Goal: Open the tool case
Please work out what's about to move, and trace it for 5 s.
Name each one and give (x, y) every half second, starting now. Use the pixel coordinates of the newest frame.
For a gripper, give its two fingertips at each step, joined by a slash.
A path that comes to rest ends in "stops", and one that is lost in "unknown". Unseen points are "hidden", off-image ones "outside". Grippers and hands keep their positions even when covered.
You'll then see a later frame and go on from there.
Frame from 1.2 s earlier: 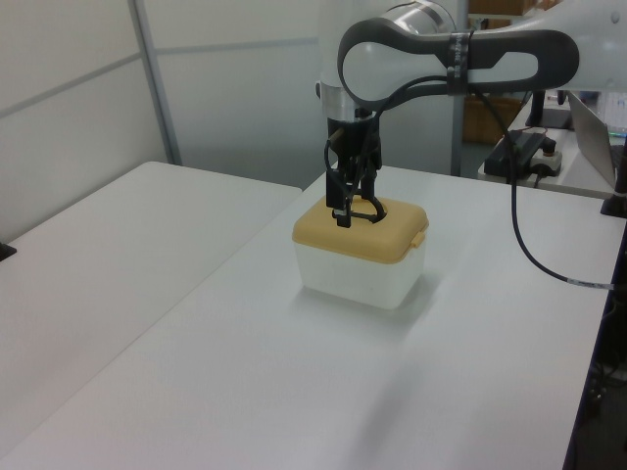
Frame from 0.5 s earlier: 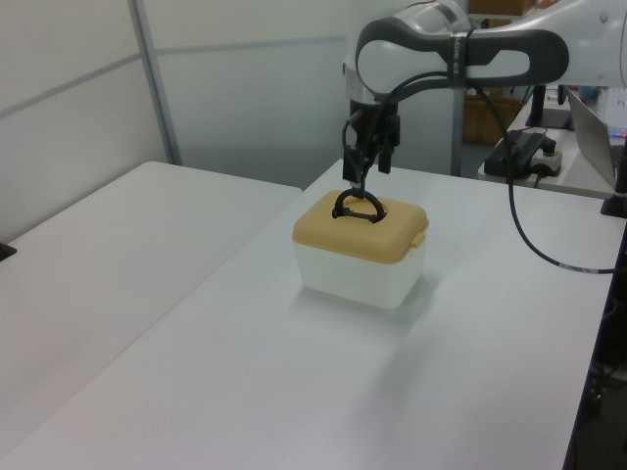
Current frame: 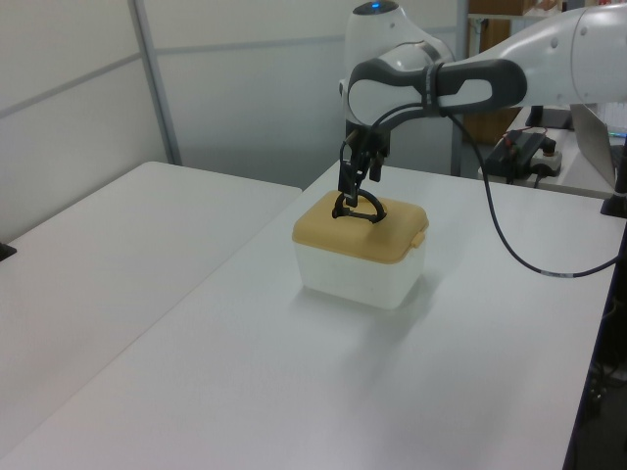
yellow case lid with black handle: (361, 225) (361, 225) (361, 225) (361, 225) (361, 222) (360, 210) (356, 210) (337, 218) (310, 252) (298, 307) (285, 366)
gripper: (375, 181)/(353, 205) (368, 176)/(349, 201) (363, 194)/(348, 214) (359, 202)/(354, 208) (360, 198)/(358, 201) (360, 184)/(358, 187) (355, 186)/(353, 189) (339, 191)/(336, 194) (305, 212)/(303, 215) (294, 276)/(291, 280) (277, 340)/(275, 344)

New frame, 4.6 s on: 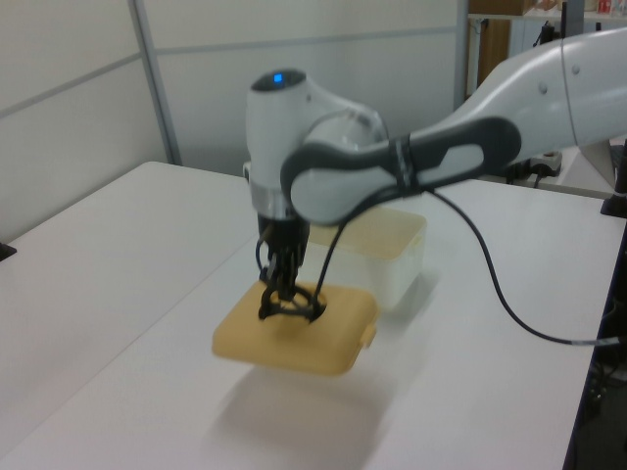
yellow case lid with black handle: (296, 327) (282, 377) (283, 384) stops
gripper: (289, 292)/(286, 296) (275, 346)/(272, 350) (275, 353)/(272, 357) (279, 348)/(268, 364) (297, 296)/(272, 328) (356, 201)/(330, 229) (382, 176)/(357, 203) (390, 167)/(367, 191) stops

